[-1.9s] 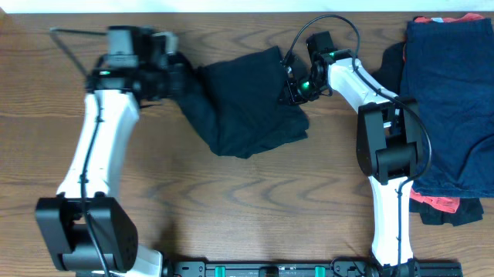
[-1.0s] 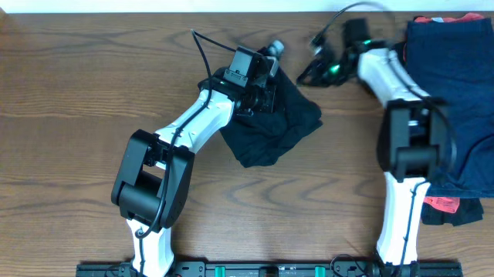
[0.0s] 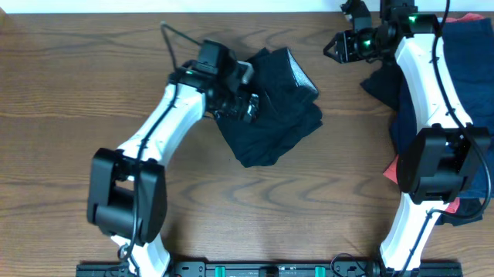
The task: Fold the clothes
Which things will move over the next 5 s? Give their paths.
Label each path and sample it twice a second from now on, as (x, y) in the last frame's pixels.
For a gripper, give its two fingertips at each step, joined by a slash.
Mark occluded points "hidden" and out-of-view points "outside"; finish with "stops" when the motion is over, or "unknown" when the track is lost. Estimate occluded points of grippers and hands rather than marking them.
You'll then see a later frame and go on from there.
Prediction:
black shorts: (266, 108) (266, 108) (255, 92) (171, 65) (166, 64) (164, 64) (164, 64) (164, 64) (164, 64) (159, 54) (159, 54)
robot's left gripper: (233, 99)/(263, 111) (248, 91)/(269, 115) (227, 79)/(253, 95) (143, 65)/(174, 63) (135, 65)/(167, 61) (119, 46)/(156, 42) (124, 70)/(165, 66) (157, 86)/(191, 90) (166, 88)/(197, 93) (160, 72)/(191, 75) (152, 70)/(185, 73)
robot's right gripper: (327, 51)/(335, 50) (336, 51)/(346, 50) (335, 52)/(346, 51) (336, 54)/(348, 53) (336, 53)/(349, 52) (334, 45)/(354, 42) (342, 36)/(368, 28) (340, 40)/(366, 31) (342, 43)/(368, 34) (339, 48)/(365, 41) (339, 42)/(366, 34)

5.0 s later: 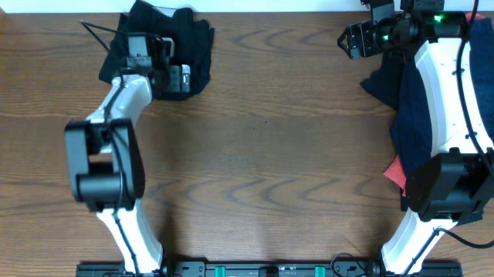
robot's left gripper: (152, 70)/(185, 73) (134, 59)/(175, 63) (134, 60)/(175, 64) stops
robot's right gripper: (339, 42)/(366, 34) (343, 45)/(374, 35) (356, 42)/(399, 22) (354, 43)/(396, 29) (359, 39)/(406, 20) (343, 107)/(385, 89) (337, 153)/(377, 138) (341, 160)/(381, 147) stops

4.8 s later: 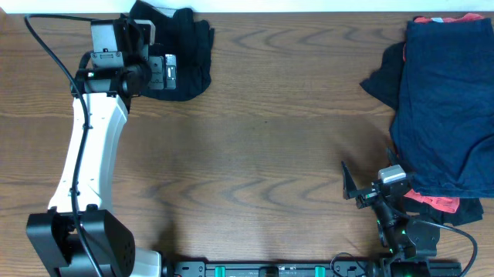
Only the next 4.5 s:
robot's left gripper: (134, 60)/(175, 64) (129, 59)/(172, 64) (129, 119)/(175, 125) (137, 148)/(181, 153) (138, 157)/(180, 160) (130, 158)/(174, 159) stops

